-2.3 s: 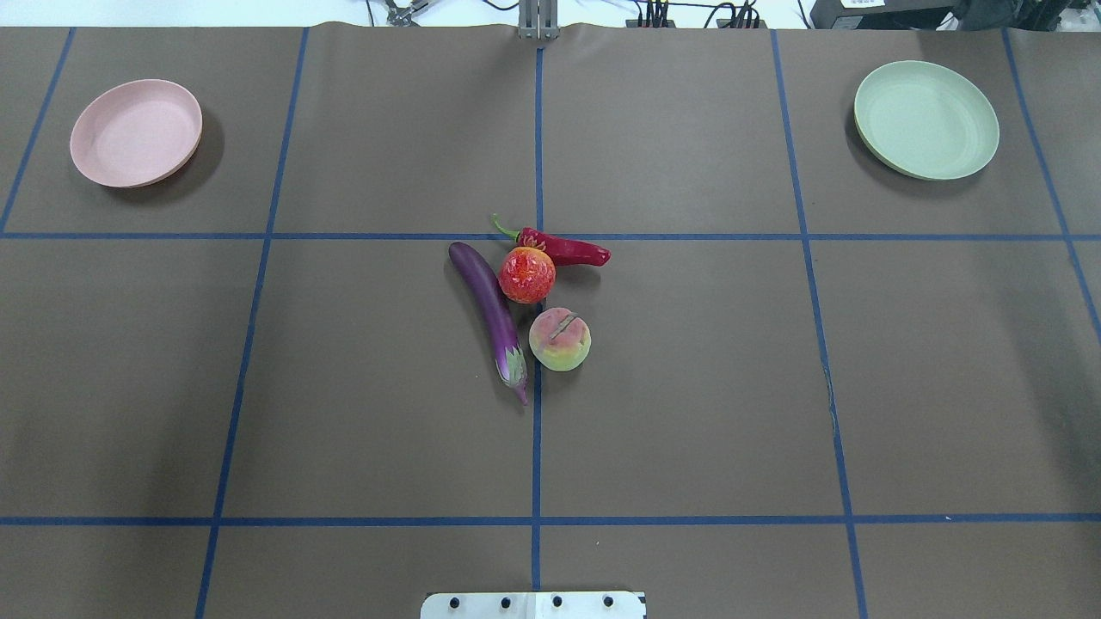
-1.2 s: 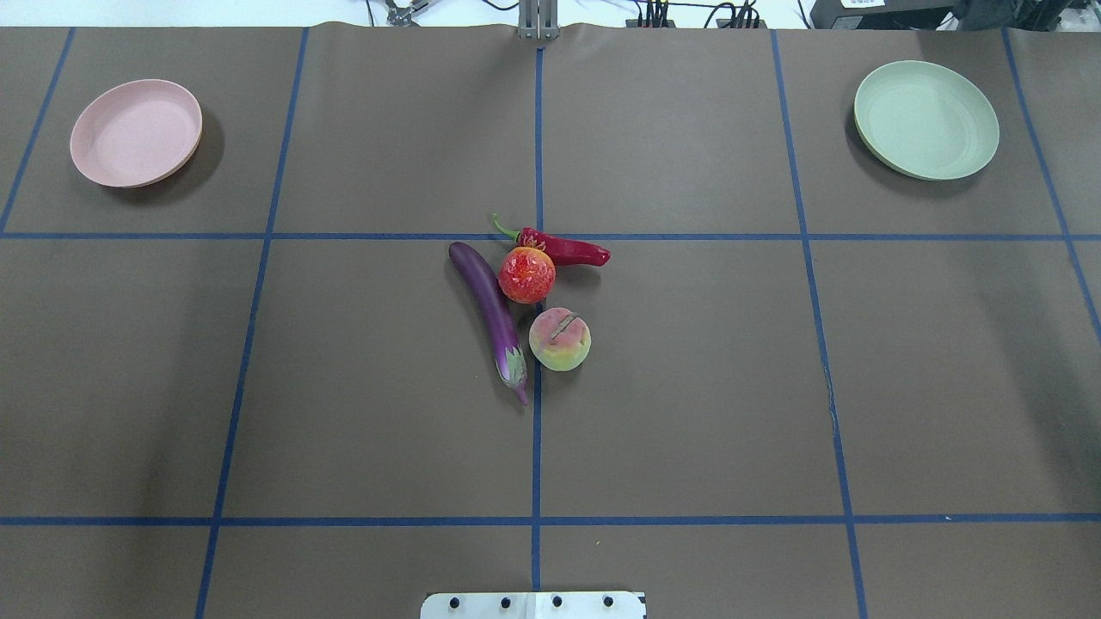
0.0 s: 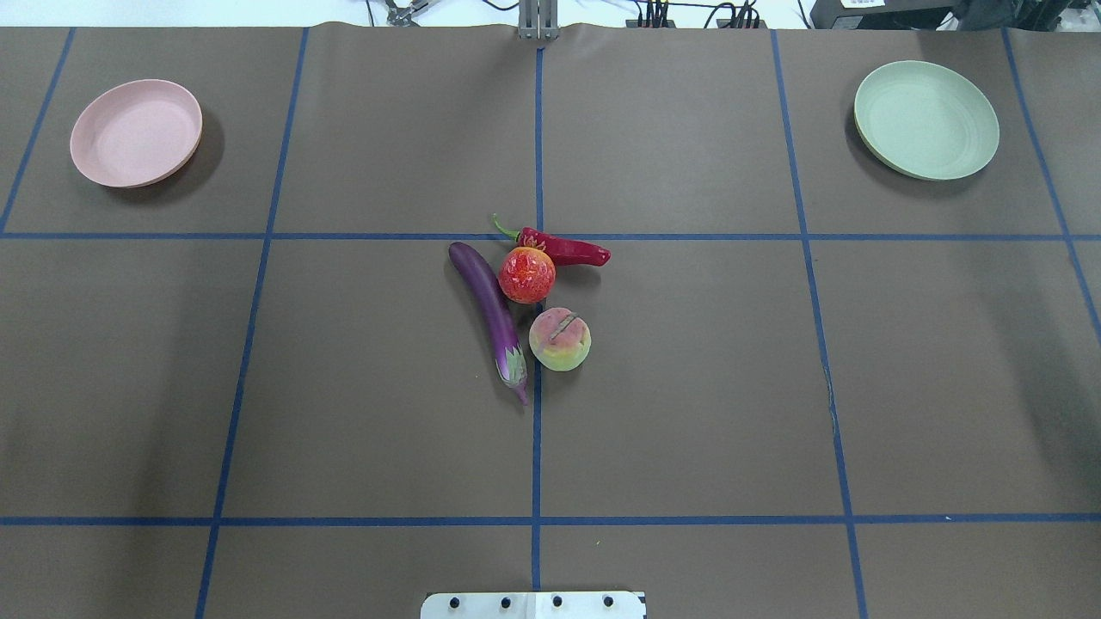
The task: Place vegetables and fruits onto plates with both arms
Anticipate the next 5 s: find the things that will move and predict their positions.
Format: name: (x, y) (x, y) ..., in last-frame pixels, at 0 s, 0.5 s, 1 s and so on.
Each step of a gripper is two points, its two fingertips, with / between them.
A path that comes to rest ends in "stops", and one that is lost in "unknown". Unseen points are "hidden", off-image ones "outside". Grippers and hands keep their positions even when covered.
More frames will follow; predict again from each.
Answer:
robot's left gripper: outside outside outside (17, 212)/(72, 194) (48, 219)/(104, 202) stops
robot's right gripper: outside (1036, 243)/(1085, 244) (888, 231)/(941, 239) (714, 244)/(774, 256) (595, 267)/(658, 275) (550, 300)/(613, 299) (544, 316)/(602, 302) (529, 333)/(587, 314) (526, 333)/(584, 314) (527, 339)/(584, 320) (529, 346)/(584, 328)

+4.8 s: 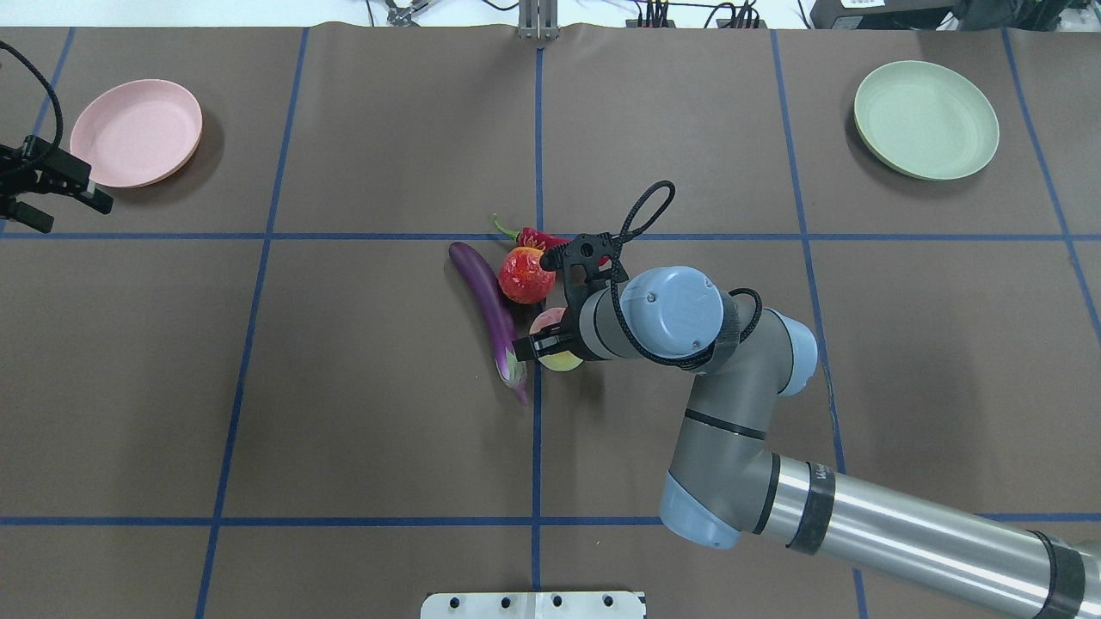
yellow-pink peach: (559, 339) (568, 328) (617, 276) (775, 168) (903, 119) (962, 116) (972, 120) (966, 136) (962, 148) stops
robot's left gripper: (53, 226)/(108, 209) (64, 220)/(121, 201) (165, 215)/(224, 185) (273, 237)/(333, 209) (388, 286)/(449, 261) (429, 322)/(491, 304) (457, 344)/(522, 334) (493, 336)/(555, 329) (476, 325)/(538, 321) (461, 329)/(523, 326) (467, 331)/(521, 328)
robot's right gripper: (528, 345)/(585, 326) (538, 346)/(587, 330) (590, 274)/(639, 266) (739, 162)/(787, 168) (880, 111)/(928, 121) (938, 109)/(988, 116) (944, 116)/(995, 122) stops

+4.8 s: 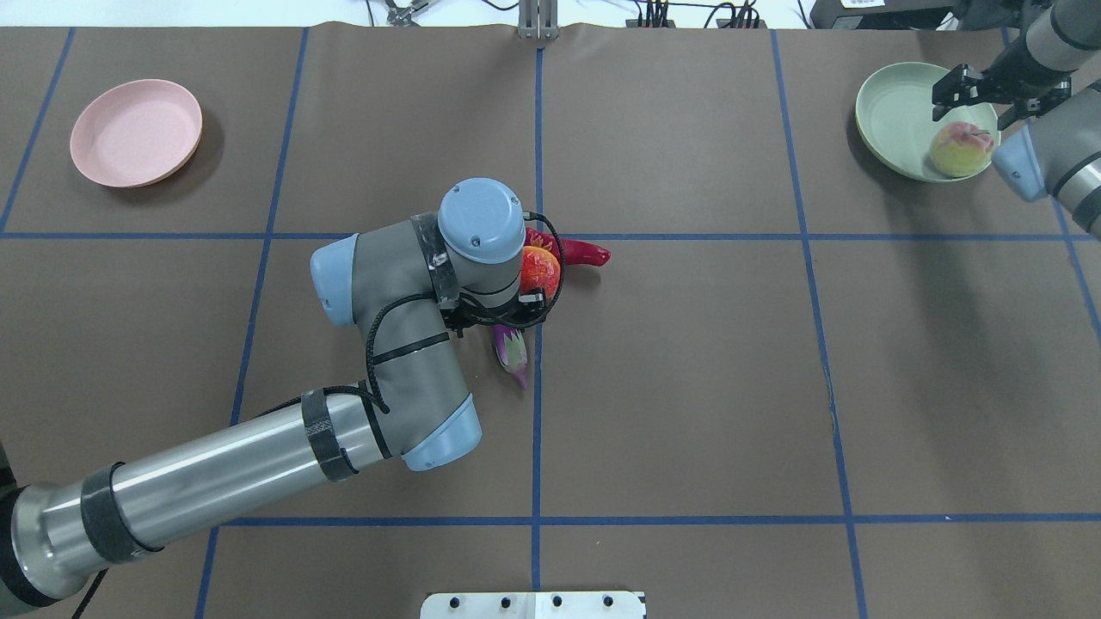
purple eggplant: (492, 306) (492, 299) (430, 275) (334, 226) (235, 175) (167, 142) (158, 134) (150, 127) stops
robot's left gripper: (462, 332)/(520, 328) (490, 326)/(514, 324) (448, 303)/(473, 299) (337, 258)/(362, 250) (234, 194)/(258, 187) (152, 153)/(176, 148) (125, 143)/(167, 135) (139, 144)/(199, 126) (164, 135)/(223, 109) (172, 132)/(230, 104) (173, 132)/(231, 104)
robot's right gripper: (936, 117)/(996, 125) (935, 116)/(995, 124) (933, 112)/(993, 120) (886, 95)/(946, 107) (794, 121)/(850, 145) (729, 162)/(786, 192) (666, 195)/(723, 228) (584, 217)/(642, 253) (537, 222)/(593, 259) (513, 257)/(568, 291) (505, 257)/(559, 290)

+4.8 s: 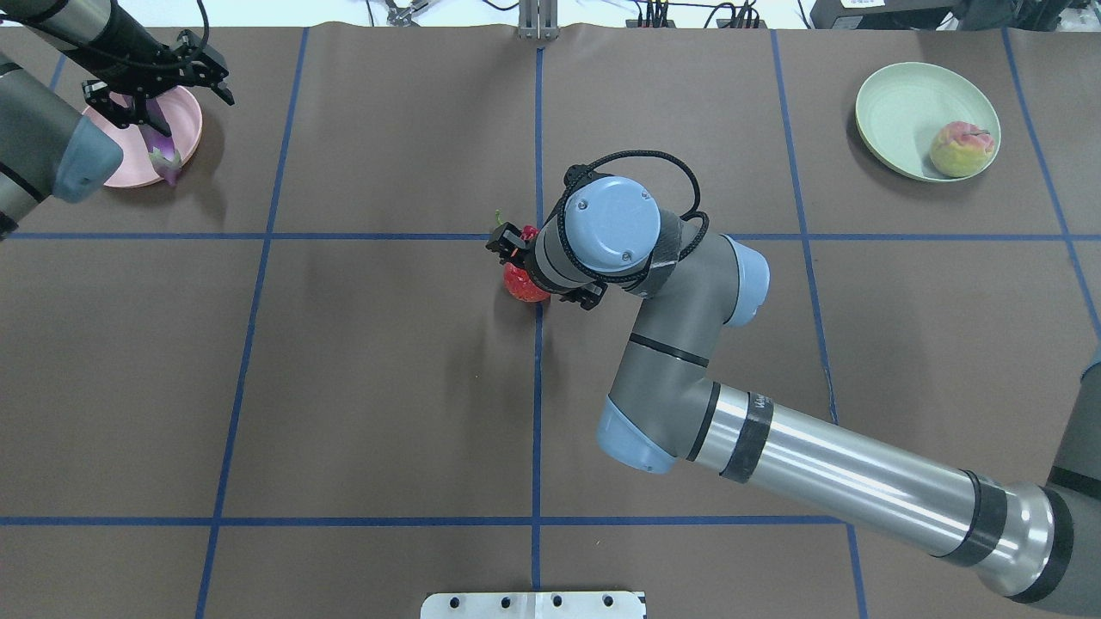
red pomegranate: (532, 273) (532, 273) (531, 274) (527, 275) (643, 217) (771, 154) (899, 91) (929, 82) (937, 85) stops
robot's left gripper: (172, 132)/(231, 104) (173, 133)/(231, 105) (173, 133)/(232, 106) (187, 136)/(245, 109) (290, 159)/(347, 131) (401, 197)/(451, 155) (459, 224)/(503, 176) (480, 242)/(522, 195) (520, 263)/(555, 213) (540, 262)/(572, 213) (545, 268)/(576, 221)
robot's right gripper: (508, 260)/(562, 293) (503, 253)/(556, 286) (506, 255)/(559, 287) (510, 257)/(552, 283) (573, 184)/(616, 212) (739, 106)/(785, 126) (886, 73)/(934, 86) (908, 70)/(964, 83) (909, 72)/(970, 86) (902, 64)/(963, 78) (883, 67)/(942, 84)

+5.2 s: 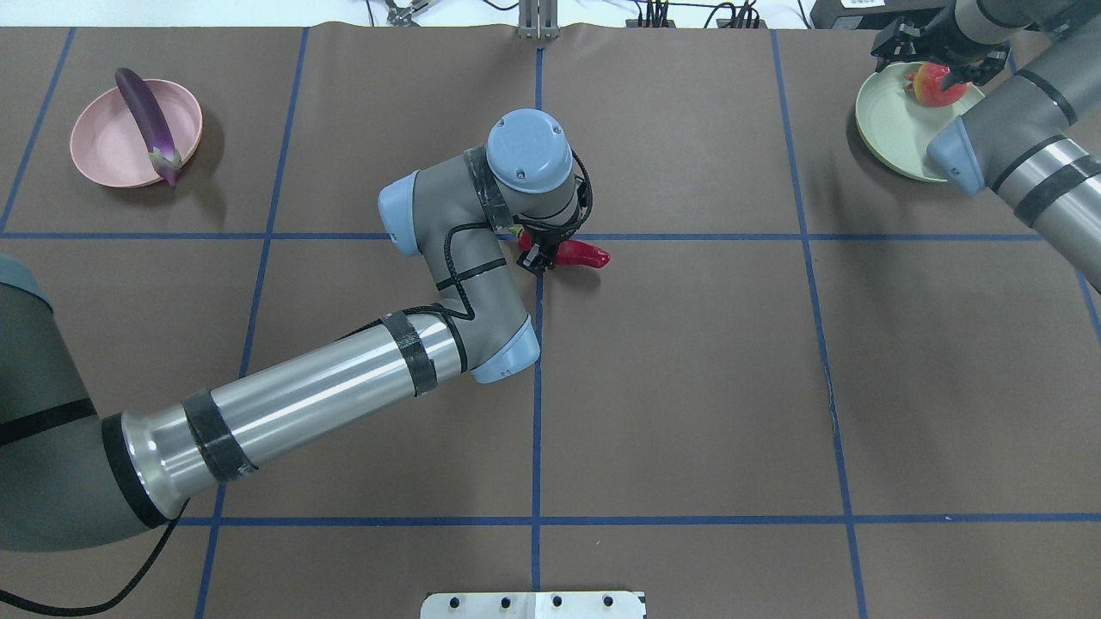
red chili pepper: (557, 248) (470, 197) (383, 147) (257, 112) (105, 118) (71, 137) (105, 155) stops
robot's left gripper: (547, 267)/(574, 226) (556, 240)/(568, 223) (468, 158)/(482, 142) (265, 127)/(283, 115) (93, 122)/(114, 113) (63, 143)/(85, 136) (61, 146)/(103, 135) (41, 129)/(105, 110) (4, 166)/(70, 150) outside outside
robot's right gripper: (881, 69)/(940, 85) (879, 69)/(938, 85) (883, 87)/(943, 105) (917, 140)/(979, 159) (938, 163)/(1000, 182) (938, 167)/(1000, 186) (940, 169)/(1002, 188) (964, 158)/(1025, 180) (1058, 163)/outside outside outside

